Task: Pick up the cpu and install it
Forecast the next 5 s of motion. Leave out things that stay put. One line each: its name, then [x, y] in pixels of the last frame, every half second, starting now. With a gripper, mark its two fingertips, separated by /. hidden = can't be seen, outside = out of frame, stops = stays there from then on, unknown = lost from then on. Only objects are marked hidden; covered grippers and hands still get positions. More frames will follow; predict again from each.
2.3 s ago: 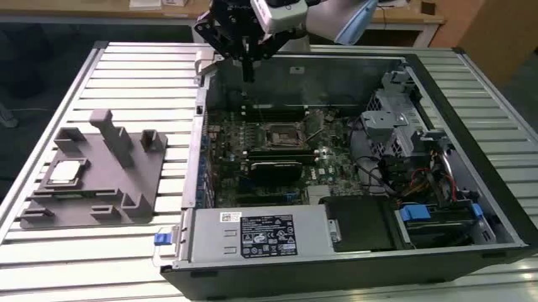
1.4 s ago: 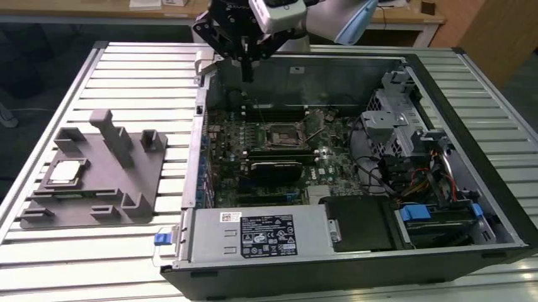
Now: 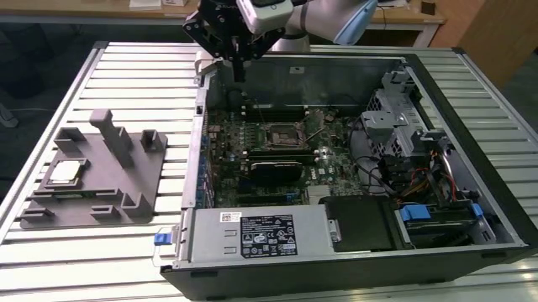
gripper: [238, 79]/[238, 79] [234, 79]/[234, 79] [230, 79]/[230, 79] [225, 79]/[225, 79] [220, 79]/[219, 79] [213, 79]/[213, 79] [207, 79]/[207, 79] [200, 79]/[199, 79] [192, 80]/[192, 80] [185, 80]/[184, 80] [177, 80]/[177, 80]

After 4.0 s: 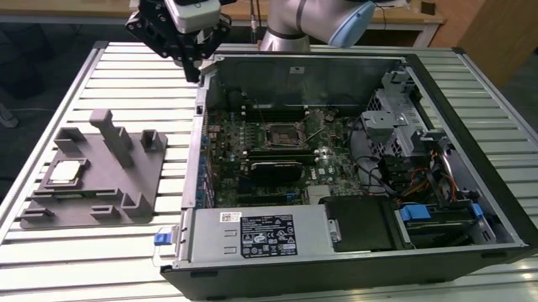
gripper: [192, 80]/[192, 80] [185, 80]/[184, 80] [177, 80]/[177, 80] [171, 80]/[170, 80] [162, 80]/[162, 80] [153, 80]/[153, 80] [147, 80]/[146, 80] [140, 80]/[140, 80] [134, 80]/[133, 80] [126, 80]/[126, 80] [119, 80]/[118, 80]

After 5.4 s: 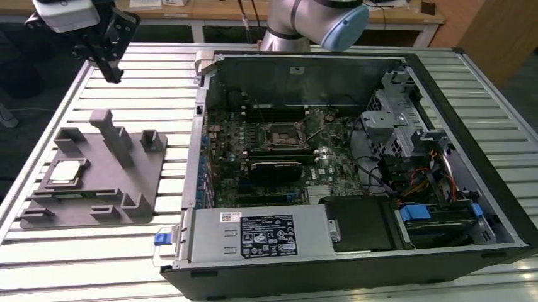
gripper: [114, 80]/[113, 80] [107, 81]/[106, 81] [99, 81]/[98, 81] [91, 81]/[91, 81] [84, 82]/[84, 82] [81, 85]/[81, 84] [80, 87]/[79, 87] [77, 90]/[77, 90] [75, 92]/[74, 92] [73, 95]/[72, 95] [71, 99]/[70, 99]

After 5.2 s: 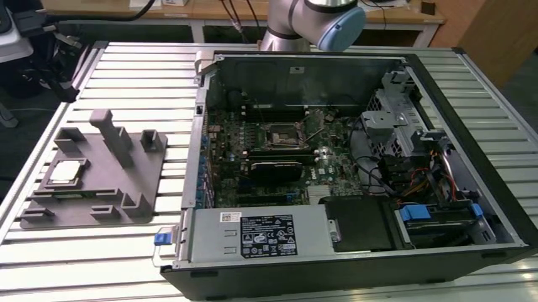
gripper: [70, 100]/[69, 100] [68, 103]/[67, 103] [66, 106]/[65, 106] [63, 108]/[62, 108] [59, 111]/[59, 111] [55, 113]/[55, 113] [52, 115]/[52, 115] [49, 117]/[48, 117] stops

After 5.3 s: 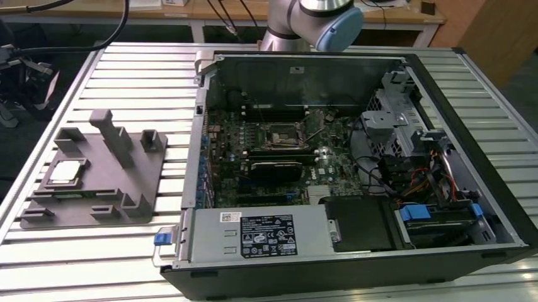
gripper: [46, 119]/[45, 119] [46, 121]/[46, 121] [47, 125]/[47, 125] [47, 128]/[47, 128] [47, 131]/[47, 131] [48, 133]/[47, 133] [48, 135]/[48, 135] [49, 137]/[49, 137] [51, 139]/[50, 139] stops

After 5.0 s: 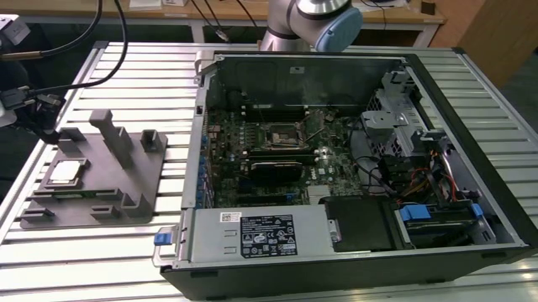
gripper: [54, 142]/[53, 142] [55, 143]/[55, 143] [56, 145]/[56, 145] [56, 147]/[56, 147] [55, 151]/[55, 151] [56, 154]/[55, 154] [56, 156]/[56, 156] [57, 158]/[57, 158] [59, 161]/[59, 161] [59, 163]/[59, 163] [60, 166]/[59, 166]

